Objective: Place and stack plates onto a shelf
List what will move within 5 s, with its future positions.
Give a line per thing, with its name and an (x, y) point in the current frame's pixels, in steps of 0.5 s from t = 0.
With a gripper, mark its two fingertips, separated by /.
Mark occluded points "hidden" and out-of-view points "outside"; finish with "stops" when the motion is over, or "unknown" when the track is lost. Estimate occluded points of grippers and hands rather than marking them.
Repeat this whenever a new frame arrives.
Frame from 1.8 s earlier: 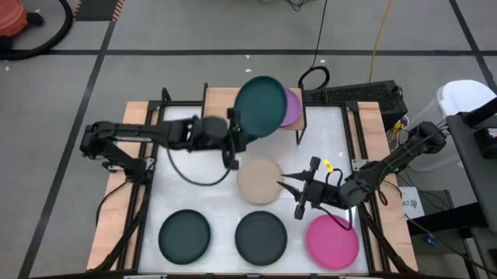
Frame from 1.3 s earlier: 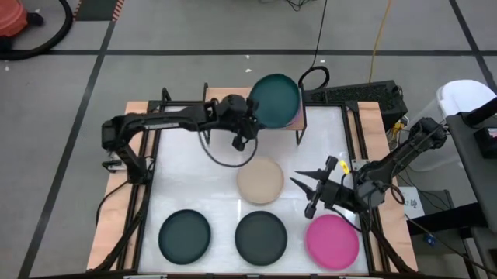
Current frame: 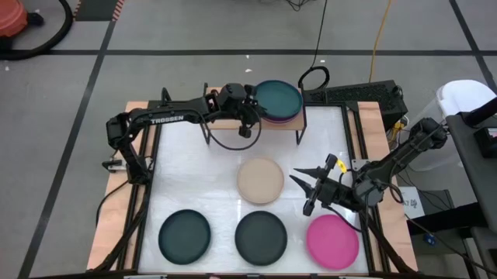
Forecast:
robot's left gripper: (266, 109)/(265, 113) (264, 109)/(263, 113) (246, 100)/(248, 106) (209, 106)/(214, 122) (202, 133)/(205, 145) (204, 139)/(207, 151) (203, 139)/(206, 151) (201, 139)/(204, 151) stops
robot's right gripper: (291, 173)/(294, 168) (291, 172)/(294, 167) (291, 171)/(294, 166) (291, 171)/(294, 166) (291, 170)/(294, 165) (278, 178)/(280, 172) (280, 184)/(281, 179) (295, 196)/(295, 192) (309, 201)/(309, 196) (318, 215)/(317, 211) (320, 219)/(319, 214)

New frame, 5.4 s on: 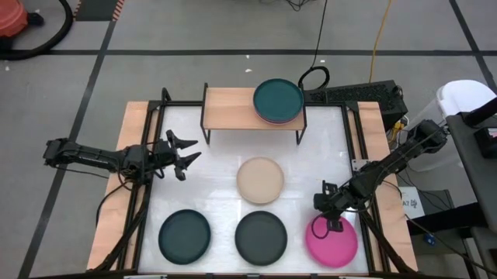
pink plate: (331, 240) (325, 241) (306, 213) (278, 167) (249, 120) (236, 108) (227, 104) (225, 102) (226, 102) (229, 103) (229, 105)
robot's left gripper: (198, 142)/(201, 153) (198, 141)/(201, 152) (198, 141)/(201, 152) (197, 140)/(200, 150) (195, 137)/(198, 148) (185, 126)/(191, 135) stops
robot's right gripper: (321, 217)/(321, 213) (322, 216)/(322, 216) (316, 214)/(316, 214) (288, 187)/(288, 187) (265, 111)/(265, 111) (250, 82)/(250, 82) (242, 89)/(242, 89) (242, 92)/(242, 92) (244, 89)/(244, 89) (249, 83)/(249, 82) (251, 85)/(252, 84)

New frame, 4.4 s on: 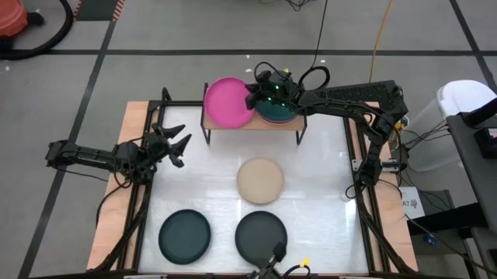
beige plate: (260, 181) (260, 181) (260, 181) (260, 181) (260, 181) (260, 181) (260, 181) (260, 181) (260, 181) (260, 181) (253, 161)
robot's left gripper: (186, 126)/(191, 135) (186, 126)/(191, 135) (186, 126)/(192, 135) (186, 126)/(192, 136) (189, 130)/(194, 139) (210, 154)/(213, 167) (226, 181)/(225, 193) (243, 191)/(239, 201) (246, 192)/(241, 201) (247, 190)/(243, 196) (246, 190)/(246, 191)
robot's right gripper: (246, 85)/(247, 84) (252, 84)/(252, 84) (248, 88)/(250, 86) (261, 102)/(263, 97) (282, 140)/(284, 135) (288, 152)/(288, 146) stops

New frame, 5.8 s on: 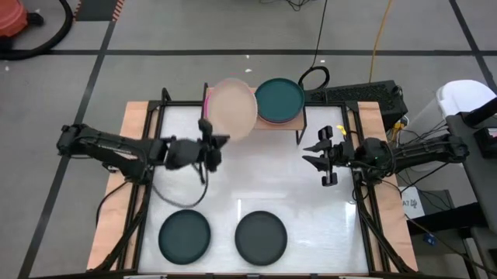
beige plate: (232, 109) (228, 97) (227, 100) (229, 106) stops
dark green plate: (184, 236) (184, 236) (184, 236) (184, 236) (184, 236) (184, 236) (184, 236) (183, 238) (179, 243) stops
robot's left gripper: (230, 136)/(230, 136) (224, 120)/(224, 121) (223, 117)/(223, 121) (222, 118)/(223, 126) (215, 166)/(213, 174) (206, 197)/(203, 204) (200, 201)/(198, 208) (199, 205)/(197, 211) (196, 210)/(193, 216) (195, 216)/(192, 222) (192, 217)/(190, 223)
robot's right gripper: (303, 156)/(303, 150) (303, 156)/(302, 150) (302, 156)/(302, 150) (302, 157)/(301, 151) (301, 156)/(301, 150) (300, 157)/(300, 151) (295, 159)/(295, 153) stops

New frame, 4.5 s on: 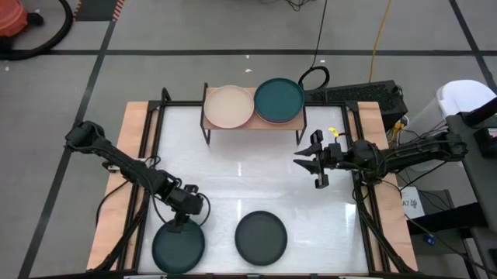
dark green plate: (178, 246) (179, 243) (188, 240) (221, 185) (234, 112) (231, 101) (229, 107) stops
robot's left gripper: (195, 216)/(192, 222) (192, 217)/(190, 223) (198, 215)/(198, 215) (222, 160)/(222, 160) (217, 92)/(217, 92) (214, 88)/(214, 88) (210, 88)/(214, 93) (199, 71)/(202, 82) (178, 102)/(181, 114) (178, 120)/(179, 131) (185, 128)/(187, 138)
robot's right gripper: (294, 160)/(293, 154) (293, 160)/(293, 154) (293, 160)/(292, 154) (293, 160)/(292, 154) (295, 159)/(294, 153) (295, 158)/(294, 153) (295, 158)/(295, 152) (293, 159)/(293, 153) (272, 163)/(272, 158) (266, 182)/(266, 177) (268, 201)/(268, 196)

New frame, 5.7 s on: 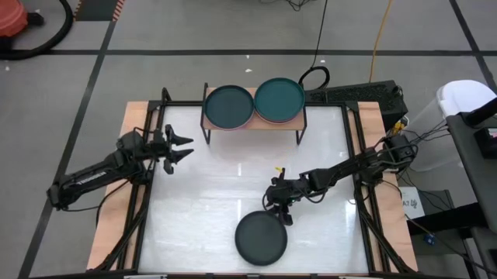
dark grey plate: (261, 238) (261, 238) (261, 238) (261, 237) (261, 236) (262, 235) (263, 235) (263, 235) (266, 235) (269, 235) (271, 235)

